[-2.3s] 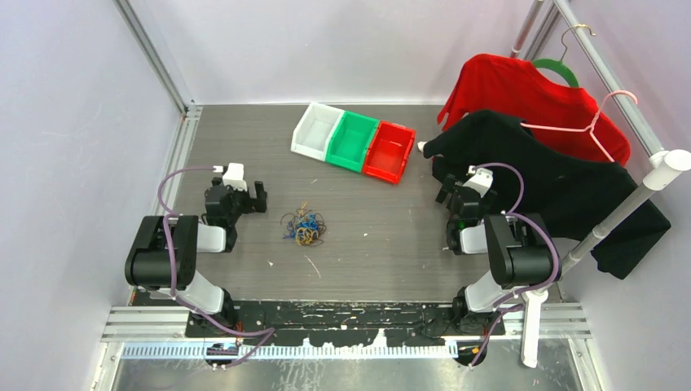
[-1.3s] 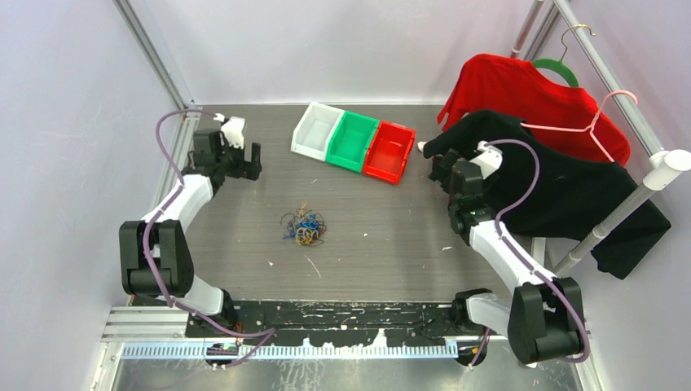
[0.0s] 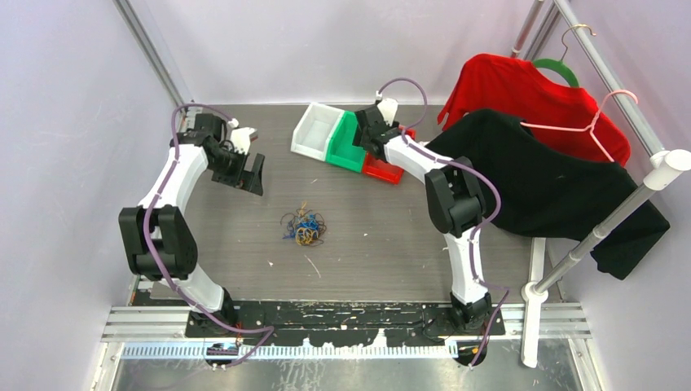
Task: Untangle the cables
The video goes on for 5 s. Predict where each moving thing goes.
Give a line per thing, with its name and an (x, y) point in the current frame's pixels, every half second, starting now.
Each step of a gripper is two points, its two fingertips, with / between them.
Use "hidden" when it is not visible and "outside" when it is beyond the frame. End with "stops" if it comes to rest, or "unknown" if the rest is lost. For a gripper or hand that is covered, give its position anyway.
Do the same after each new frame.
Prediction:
joined white, green and red bins: (353, 143) (353, 153) (354, 173) stops
tangle of yellow and blue cables: (307, 227) (307, 227) (307, 227) (307, 227) (307, 227) (305, 228) (292, 231) (288, 234) (292, 239) (289, 242) (296, 235)
thin dark blue cable: (299, 227) (299, 227) (299, 227) (299, 227) (299, 227) (297, 227) (287, 227) (284, 229) (288, 232) (286, 233) (291, 230)
thin brown cable: (309, 227) (309, 227) (309, 227) (309, 227) (309, 227) (306, 229) (291, 232) (286, 237) (291, 241) (289, 244) (296, 238)
robot's left gripper: (237, 186)/(262, 193) (238, 193)/(261, 202) (242, 200)/(263, 211) (254, 214)/(270, 228) (279, 232)/(286, 244) (287, 233)/(290, 239) (284, 227)/(285, 228) (284, 221)/(284, 222) (289, 223)/(289, 223) stops
robot's right gripper: (363, 140)/(383, 145) (368, 145)/(375, 147) (371, 168)/(379, 169) (347, 175)/(373, 173) (359, 193)/(390, 194) (364, 197)/(392, 199) (347, 204)/(375, 202) (303, 218)/(329, 204) (294, 220)/(318, 205) (290, 217)/(313, 204) (284, 208)/(307, 198)

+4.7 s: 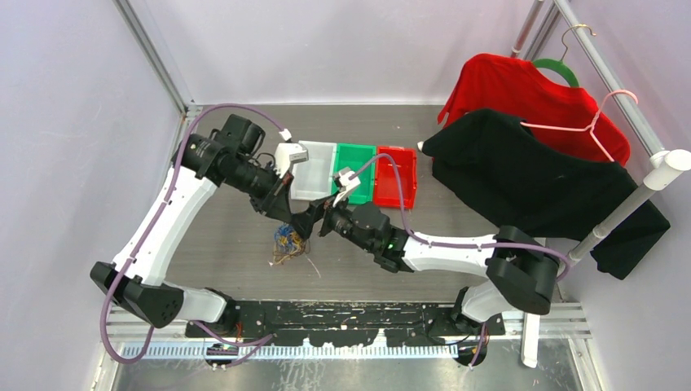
tangle of yellow and blue cables: (288, 243) (302, 230) (310, 235) (310, 245) (293, 227) (257, 219) (245, 260) (249, 262) (250, 257) (262, 259) (269, 260)
thin dark blue cable: (285, 234) (297, 226) (306, 212) (295, 203) (249, 155) (223, 151) (243, 190) (245, 192) (239, 181) (243, 225) (247, 253)
thin brown cable: (289, 245) (301, 232) (310, 236) (310, 244) (294, 225) (259, 220) (244, 260) (249, 262) (250, 257) (261, 255) (267, 256)
robot's left gripper: (292, 219)/(292, 220) (294, 219)/(294, 219) (298, 174)/(298, 175) (268, 138)/(269, 139) (193, 40)/(195, 41) (198, 74)/(199, 74) (235, 116)/(236, 116) (236, 119)/(236, 119) (223, 102)/(224, 103) (157, 23)/(158, 24) (130, 56)/(136, 59)
robot's right gripper: (287, 214)/(310, 202) (282, 208)/(305, 199) (296, 218)/(318, 213) (298, 235)/(317, 231) (301, 246)/(321, 242) (297, 240)/(324, 232) (268, 249)/(287, 235) (247, 245)/(264, 234) (245, 235)/(255, 230) (269, 244)/(279, 239) (291, 245)/(298, 241)

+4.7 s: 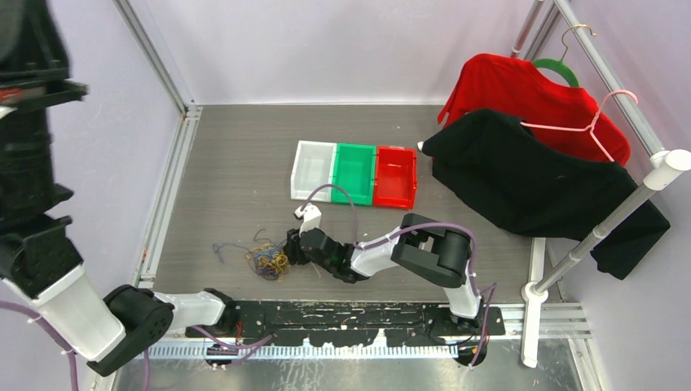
tangle of yellow and blue cables: (269, 260) (269, 260) (270, 260) (269, 260) (269, 260) (276, 263) (284, 266) (294, 255) (283, 262) (292, 258) (294, 258)
thin dark blue cable: (246, 254) (247, 253) (248, 252) (248, 250) (246, 246) (259, 251) (272, 256) (280, 243) (277, 248) (281, 244) (282, 244)
thin brown cable: (267, 255) (268, 257) (269, 260) (268, 261) (267, 261) (274, 263) (281, 265) (294, 255) (283, 263) (291, 259) (294, 258)
robot's left gripper: outside (255, 157)/(268, 171) (273, 227)/(281, 241) (277, 224)/(278, 242) (277, 237)/(276, 238) (283, 217)/(283, 218) (285, 222)/(285, 222) stops
robot's right gripper: (285, 248)/(295, 243) (287, 236)/(293, 233) (290, 239)/(291, 238) (283, 243)/(283, 243) (283, 241)/(283, 241) (288, 225)/(296, 222) (291, 221)/(302, 217) (297, 242)/(309, 234) (279, 227)/(291, 219) (300, 236)/(320, 226) (281, 244)/(298, 228)

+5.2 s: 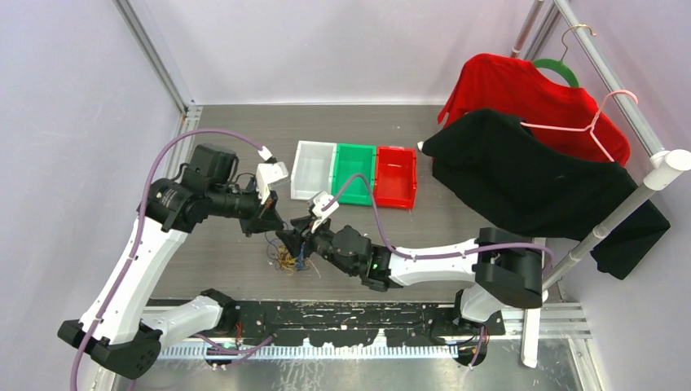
tangle of yellow and blue cables: (290, 257) (296, 257) (299, 257) (308, 270) stops
thin dark blue cable: (281, 243) (283, 239) (282, 216) (252, 138) (254, 154) (285, 166) (305, 163) (315, 157) (312, 162) (311, 166) (312, 171)
thin brown cable: (290, 257) (296, 257) (299, 257) (311, 266) (318, 265) stops
robot's left gripper: (284, 225)/(284, 226) (287, 217)/(287, 218) (276, 182)/(277, 183) (230, 86)/(231, 86) (233, 87)/(234, 88) (277, 127)/(278, 128) (302, 113)/(303, 113) (316, 114)/(316, 115) (302, 114)/(303, 114) (313, 136)/(314, 136) (314, 156)/(314, 157)
robot's right gripper: (277, 231)/(290, 221) (275, 226)/(285, 219) (284, 232)/(296, 225) (294, 243)/(310, 235) (288, 233)/(309, 222) (302, 196)/(324, 189) (339, 194)/(360, 190) (353, 194)/(375, 192) (357, 193)/(378, 192) (358, 194)/(379, 193) (363, 194)/(384, 193)

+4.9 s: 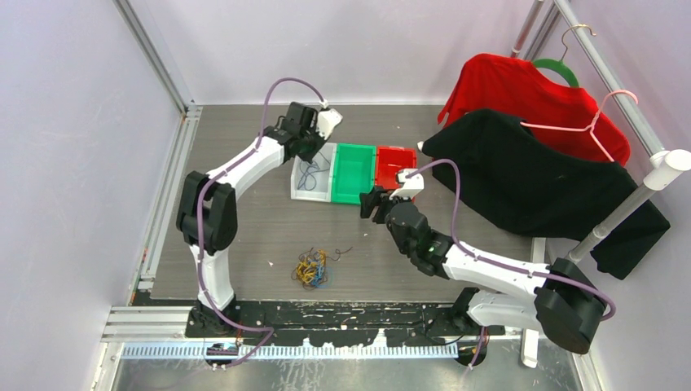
tangle of yellow and blue cables: (311, 269) (311, 269) (311, 269) (311, 269) (311, 269) (311, 269) (311, 265) (308, 242) (315, 252) (318, 264) (324, 274)
thin brown cable: (318, 265) (318, 265) (318, 265) (318, 265) (318, 265) (318, 265) (317, 260) (309, 234) (308, 242) (312, 233) (305, 186)
robot's left gripper: (314, 153)/(315, 154) (314, 168)/(315, 169) (307, 148)/(321, 162) (301, 173)/(311, 186) (301, 247)/(304, 256) (304, 252)/(307, 259) (307, 244)/(307, 244) (306, 225)/(306, 225) (306, 218)/(306, 219) (307, 174)/(307, 174) (282, 105)/(283, 106)
robot's right gripper: (362, 193)/(384, 193) (367, 194)/(388, 194) (366, 196)/(387, 195) (360, 202)/(382, 200) (357, 230)/(375, 227) (355, 231)/(371, 229) (345, 225)/(362, 222) (309, 238)/(328, 224) (295, 224)/(312, 212) (302, 236)/(311, 230) (307, 249)/(321, 244)

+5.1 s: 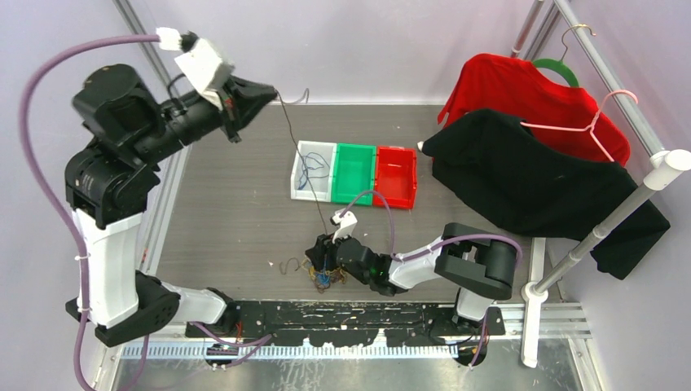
tangle of yellow and blue cables: (325, 275) (323, 275) (327, 277) (325, 274) (317, 265) (308, 277) (303, 274) (304, 267) (298, 261) (289, 260) (286, 268)
thin brown cable: (304, 180) (275, 139) (275, 151) (287, 214) (296, 240) (294, 256) (289, 255) (289, 249) (290, 241) (289, 240) (285, 255)
robot's left gripper: (275, 89)/(275, 89) outside outside (236, 134)/(237, 134) (273, 209)/(282, 228) (291, 233)/(291, 252) (294, 240)/(294, 241) (295, 235)/(295, 236) (292, 224)/(293, 225) (288, 192)/(288, 192) (284, 220)/(285, 224)
robot's right gripper: (307, 251)/(321, 245) (302, 252)/(320, 245) (305, 253)/(322, 246) (319, 244)/(325, 241) (314, 242)/(314, 242) (302, 249)/(302, 249) (295, 252)/(296, 250) (297, 246)/(307, 238) (297, 245)/(303, 240) (296, 247)/(307, 239) (304, 249)/(315, 242)

